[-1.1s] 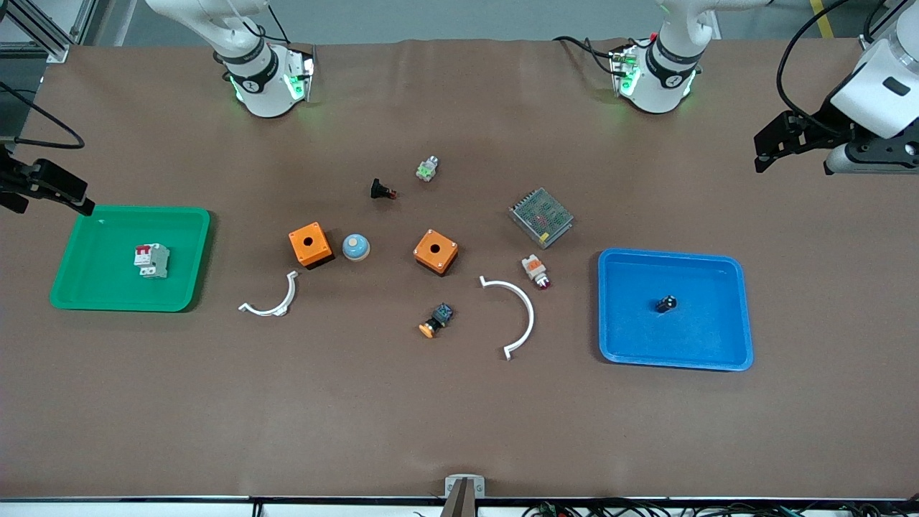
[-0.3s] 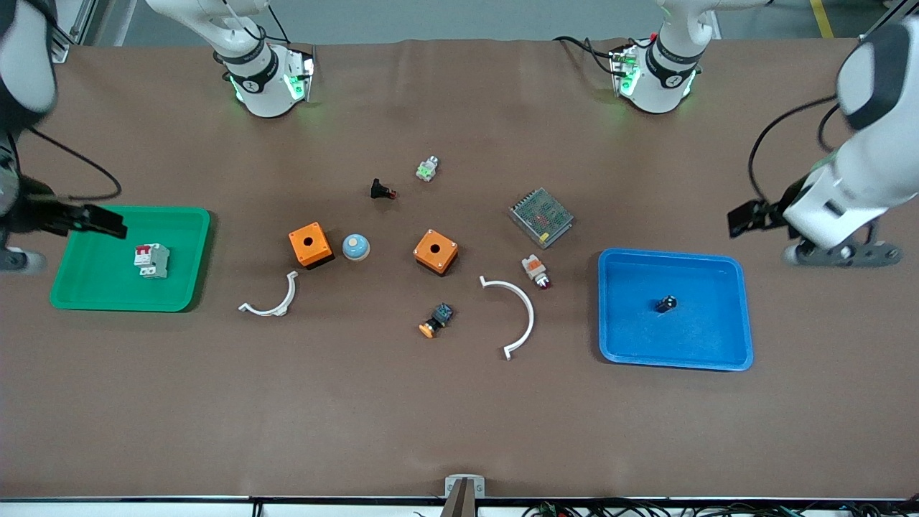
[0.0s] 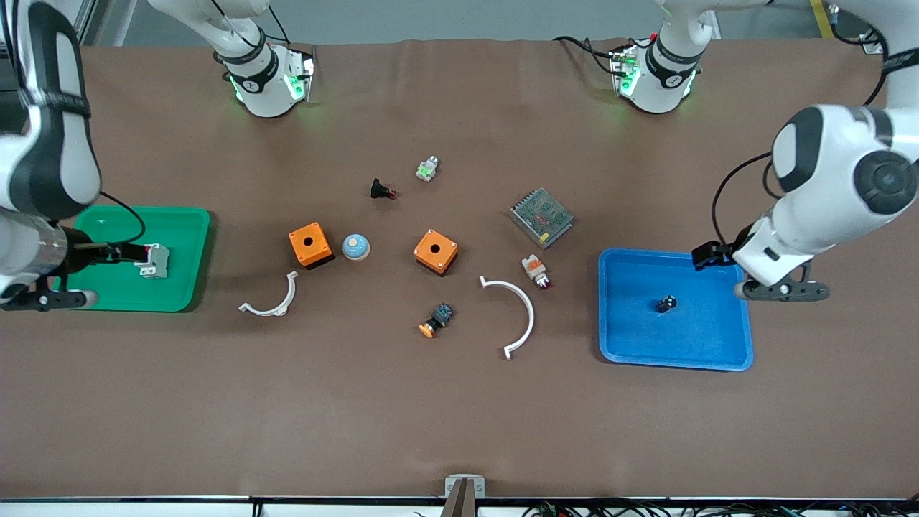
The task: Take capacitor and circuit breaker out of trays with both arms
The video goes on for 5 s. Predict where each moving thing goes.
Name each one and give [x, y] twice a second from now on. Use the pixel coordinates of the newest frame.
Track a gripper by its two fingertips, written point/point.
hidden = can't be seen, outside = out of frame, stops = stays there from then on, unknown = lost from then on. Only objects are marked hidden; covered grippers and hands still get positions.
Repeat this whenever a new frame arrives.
white and red circuit breaker: [151, 260] [151, 260] [153, 263] [158, 267] [222, 278] [275, 291] [309, 302] stops
small black capacitor: [666, 303] [666, 303] [665, 303] [664, 303] [649, 293] [577, 260] [493, 225] [472, 223] hidden [490, 233] [490, 233]
robot's left gripper: [699, 267]/[746, 268] [666, 295]/[704, 296] [653, 303]/[683, 304] [659, 304]/[674, 304] [654, 303]/[668, 303] [568, 263]/[582, 261] [497, 230]/[510, 227] [482, 232]/[495, 228] [476, 246]/[505, 236] [541, 289]/[584, 271] [670, 287]/[724, 275]
robot's right gripper: [96, 258]/[143, 256] [129, 264]/[169, 260] [136, 258]/[166, 255] [149, 264]/[165, 261] [209, 275]/[226, 276] [294, 291]/[309, 295] [301, 298]/[317, 302] [240, 307]/[276, 315] [145, 259]/[186, 261] [71, 207]/[126, 209] [42, 192]/[100, 197]

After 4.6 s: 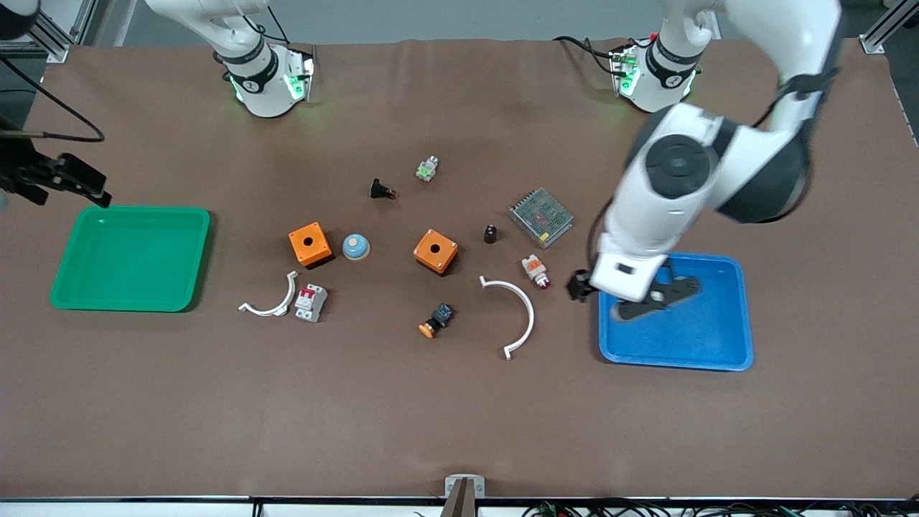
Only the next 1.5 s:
robot's left gripper: [582, 298]/[628, 281] [688, 272]/[745, 263] [747, 208]/[806, 203] [751, 183]/[811, 181]

